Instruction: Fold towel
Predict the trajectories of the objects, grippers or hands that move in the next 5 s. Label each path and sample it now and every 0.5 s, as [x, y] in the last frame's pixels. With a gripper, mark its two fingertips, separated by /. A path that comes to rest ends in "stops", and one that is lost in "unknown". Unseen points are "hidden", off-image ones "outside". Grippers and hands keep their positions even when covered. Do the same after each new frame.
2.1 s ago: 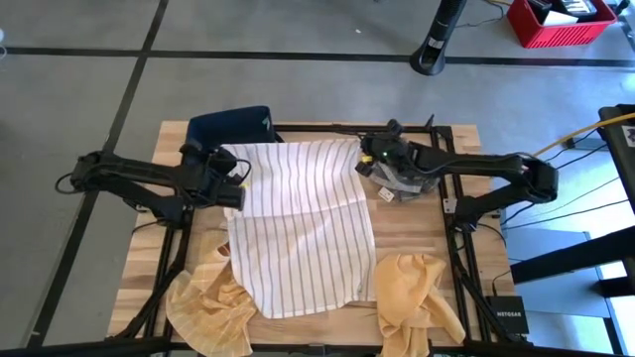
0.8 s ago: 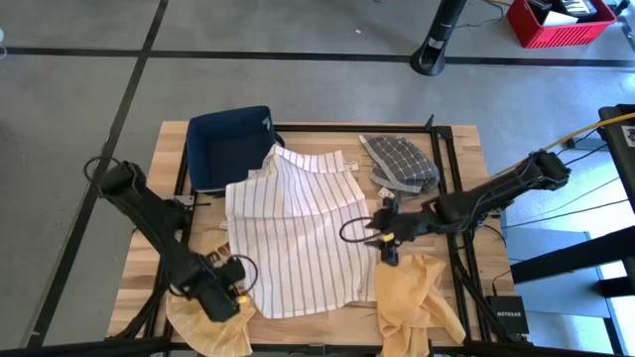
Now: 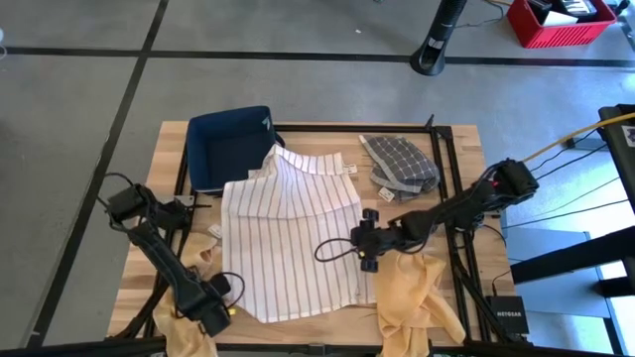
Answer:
robot's left gripper: [194, 297]/[198, 306] [225, 310]/[229, 319] [253, 301]/[257, 309] [265, 279]/[268, 287] [255, 292]/[257, 302] [259, 287]/[260, 294] [248, 312]/[248, 313] [228, 330]/[228, 330] [222, 330]/[224, 339] [250, 261]/[253, 271] [252, 212]/[257, 221]
robot's right gripper: [351, 249]/[352, 234] [346, 242]/[348, 228] [342, 239]/[345, 225] [343, 241]/[345, 226] [342, 241]/[344, 226] [342, 241]/[344, 226] [342, 259]/[341, 243] [363, 298]/[359, 282] [367, 292]/[363, 277] [340, 212]/[340, 197] [334, 183]/[335, 170]

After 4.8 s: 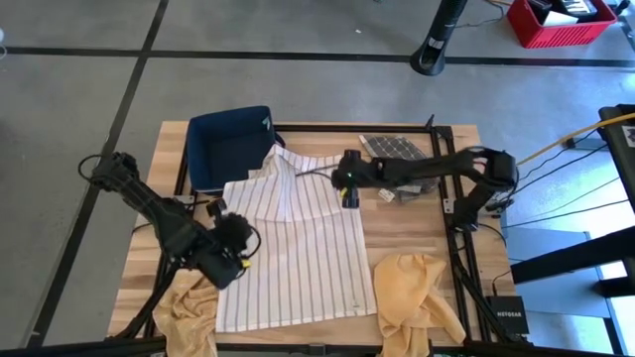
white striped towel: [293, 243] [293, 243] [294, 241] [293, 247] [289, 255] [289, 256] [289, 256] [289, 256] [289, 256] [290, 252] [291, 258]
robot's left gripper: [249, 221]/[253, 230] [255, 211]/[260, 220] [257, 212]/[262, 221] [258, 213]/[263, 222] [261, 218]/[265, 227] [262, 184]/[267, 192] [265, 152]/[266, 161] [264, 152]/[265, 160] [262, 154]/[262, 154] [250, 146]/[250, 146] [226, 186]/[226, 186]
robot's right gripper: [335, 187]/[336, 174] [336, 179]/[337, 169] [341, 168]/[341, 168] [339, 202]/[339, 202] [345, 240]/[345, 240] [343, 250]/[343, 250] [338, 250]/[338, 250] [337, 250]/[337, 250] [337, 248]/[337, 248] [349, 212]/[349, 212] [355, 201]/[355, 201]

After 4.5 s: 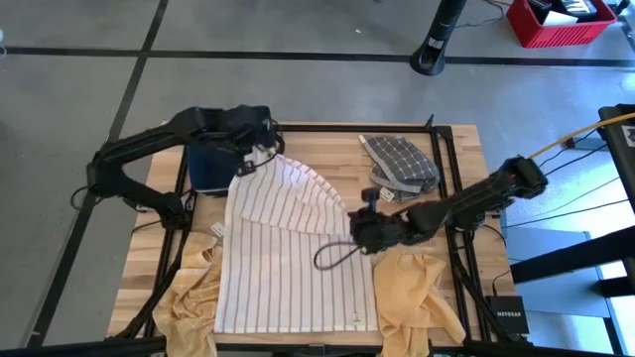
white striped towel: [290, 252] [291, 258] [293, 265] [295, 270] [295, 270] [295, 270] [295, 270] [295, 270] [295, 269] [298, 260] [298, 238]
robot's left gripper: [250, 146]/[250, 146] [226, 186]/[226, 186] [237, 233]/[237, 234] [226, 242]/[226, 242] [229, 241]/[229, 242] [230, 241]/[230, 241] [231, 242]/[231, 242] [231, 242]/[231, 242] [231, 242]/[231, 242] [240, 200]/[240, 200] [230, 141]/[230, 141]
robot's right gripper: [349, 212]/[349, 212] [355, 201]/[355, 201] [350, 247]/[350, 247] [358, 257]/[359, 247] [348, 269]/[347, 255] [346, 237]/[349, 222] [347, 212]/[352, 200] [345, 213]/[349, 205] [352, 209]/[352, 208] [369, 174]/[369, 174] [377, 134]/[377, 133]

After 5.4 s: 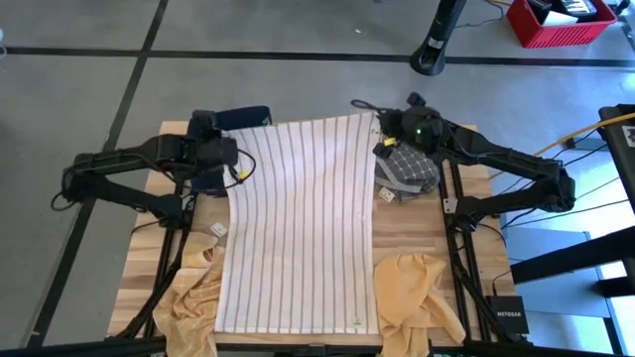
white striped towel: [300, 225] [300, 230] [300, 238] [299, 251] [299, 263] [299, 271] [299, 273] [300, 276] [300, 276] [301, 278] [303, 281]
robot's left gripper: [220, 128]/[220, 128] [221, 113]/[221, 113] [226, 168]/[226, 169] [215, 202]/[215, 202] [220, 247]/[220, 247] [221, 280]/[221, 280] [221, 297]/[221, 297] [218, 304]/[218, 304] [221, 290]/[221, 290] [222, 305]/[222, 305] [221, 315]/[221, 315]
robot's right gripper: [378, 114]/[378, 113] [379, 115]/[379, 114] [380, 158]/[380, 157] [379, 211]/[380, 210] [381, 261]/[381, 260] [380, 291]/[380, 290] [382, 311]/[382, 310] [382, 312]/[382, 311] [375, 295]/[375, 294] [385, 318]/[385, 317] [384, 333]/[384, 332]

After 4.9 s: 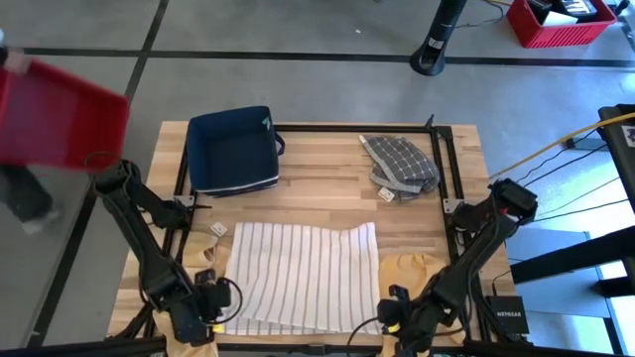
white striped towel: [303, 281] [303, 281] [303, 281] [303, 281] [303, 281] [302, 280] [301, 278] [301, 276] [298, 267] [297, 262] [297, 262]
robot's left gripper: [220, 316]/[220, 316] [222, 312]/[222, 312] [219, 312]/[219, 314] [214, 312]/[215, 320] [244, 257]/[245, 264] [248, 228]/[250, 233] [242, 224]/[245, 230] [247, 219]/[249, 224] [228, 212]/[232, 217] [237, 218]/[240, 223] [248, 245]/[250, 250]
robot's right gripper: [384, 333]/[384, 332] [383, 332]/[383, 331] [384, 331]/[384, 330] [384, 332]/[384, 327] [375, 306]/[376, 291] [358, 246]/[359, 236] [365, 244]/[368, 235] [365, 235]/[367, 226] [370, 228]/[373, 220] [385, 274]/[386, 265] [421, 254]/[422, 245]

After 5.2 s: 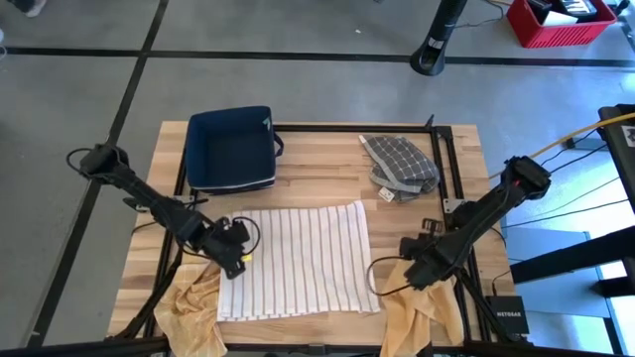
robot's left gripper: [245, 251]/[246, 256] [244, 279]/[244, 285] [226, 284]/[227, 289] [221, 284]/[223, 290] [221, 286]/[222, 292] [219, 290]/[220, 296] [241, 266]/[242, 273] [228, 273]/[230, 279] [249, 227]/[251, 233] [235, 218]/[238, 223] [246, 221]/[249, 226]
robot's right gripper: [417, 255]/[418, 246] [369, 287]/[368, 278] [372, 284]/[371, 275] [361, 281]/[361, 272] [366, 277]/[368, 268] [369, 275]/[370, 267] [358, 266]/[358, 257] [364, 271]/[364, 262] [345, 232]/[346, 223] [357, 212]/[360, 205] [360, 210]/[363, 203]

